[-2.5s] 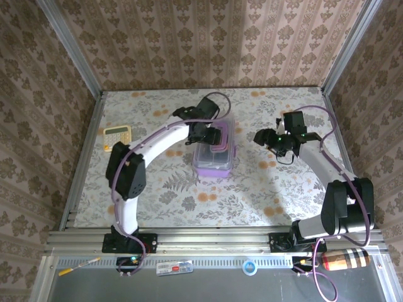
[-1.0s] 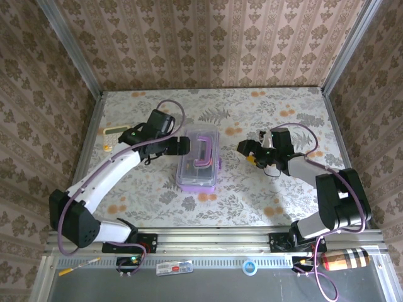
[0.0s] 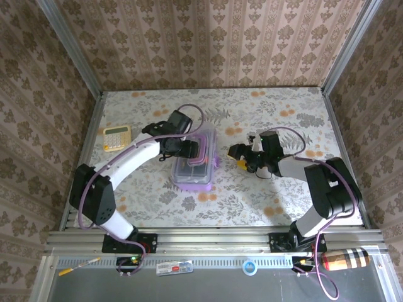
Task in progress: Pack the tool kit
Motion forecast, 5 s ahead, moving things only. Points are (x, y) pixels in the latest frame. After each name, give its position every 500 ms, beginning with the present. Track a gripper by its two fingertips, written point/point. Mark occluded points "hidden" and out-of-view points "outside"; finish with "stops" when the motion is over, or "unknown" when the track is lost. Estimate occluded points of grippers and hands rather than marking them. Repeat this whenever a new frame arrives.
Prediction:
purple toolbox with clear lid: (195, 157) (192, 153) (189, 151) stops
robot's left gripper: (176, 151)/(192, 153) (173, 148)/(188, 149) (169, 147)/(184, 147) stops
robot's right gripper: (227, 154)/(236, 163) (216, 152)/(223, 162) (212, 152)/(219, 162) (208, 148)/(214, 159) (207, 147)/(212, 157) (205, 147)/(211, 157) (205, 147)/(211, 158) (210, 145)/(217, 155) (212, 146)/(220, 154) (213, 144)/(222, 153) (209, 144)/(217, 153)

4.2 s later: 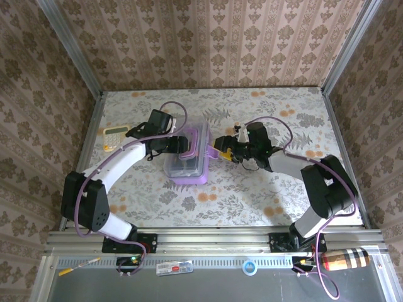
robot's right gripper: (212, 146)/(220, 153) (212, 145)/(221, 154) (209, 144)/(217, 153) (212, 144)/(218, 151) (211, 143)/(216, 148) (207, 145)/(211, 149) (206, 144)/(211, 149) (204, 142)/(208, 148) stops

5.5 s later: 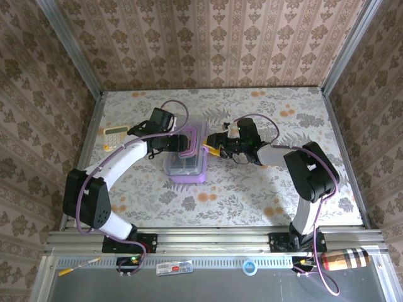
robot's right gripper: (203, 144)/(208, 149) (204, 144)/(208, 149) (206, 145)/(210, 151) (207, 145)/(211, 150) (208, 146)/(212, 151) (209, 147)/(213, 152) (209, 148)/(213, 152) stops

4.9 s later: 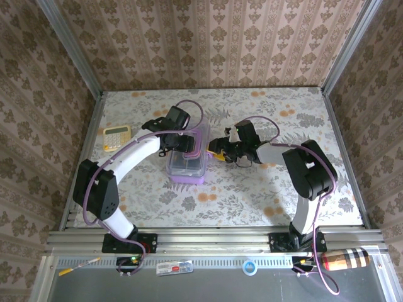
purple toolbox with clear lid: (189, 150) (189, 150) (189, 150) (189, 150) (189, 150) (189, 150) (189, 150) (189, 150) (189, 150) (190, 149) (206, 143)
robot's left gripper: (172, 144)/(187, 147) (172, 144)/(187, 147) (172, 144)/(187, 147) (172, 144)/(187, 147) (173, 144)/(188, 147) (173, 145)/(188, 147) (174, 145)/(189, 148) (174, 145)/(189, 148) (174, 145)/(189, 148) (174, 145)/(189, 148) (191, 137)/(206, 139)
robot's right gripper: (207, 150)/(214, 155) (207, 150)/(215, 156) (211, 143)/(218, 149) (217, 148)/(219, 149) (215, 151)/(217, 152) (212, 155)/(214, 156) (211, 153)/(213, 155) (211, 153)/(213, 155) (209, 154)/(212, 156) (210, 154)/(212, 156) (232, 144)/(238, 149)

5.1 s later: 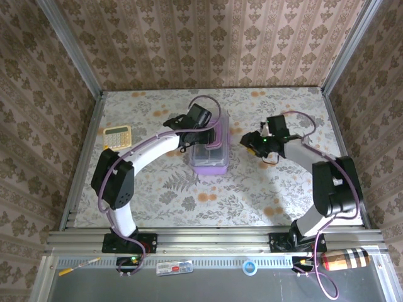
purple toolbox with clear lid: (210, 142) (227, 140) stops
robot's left gripper: (194, 136)/(209, 137) (210, 136)/(221, 134) (178, 134)/(200, 135) (124, 146)/(151, 146) (111, 159)/(136, 157) (118, 154)/(140, 152) (119, 143)/(142, 141) stops
robot's right gripper: (240, 143)/(247, 148) (252, 148)/(259, 154) (254, 136)/(266, 144) (269, 124)/(290, 132) (266, 138)/(289, 138) (265, 142)/(289, 137) (265, 152)/(288, 144) (261, 154)/(282, 148) (260, 147)/(281, 141) (268, 137)/(290, 136) (268, 138)/(290, 138)

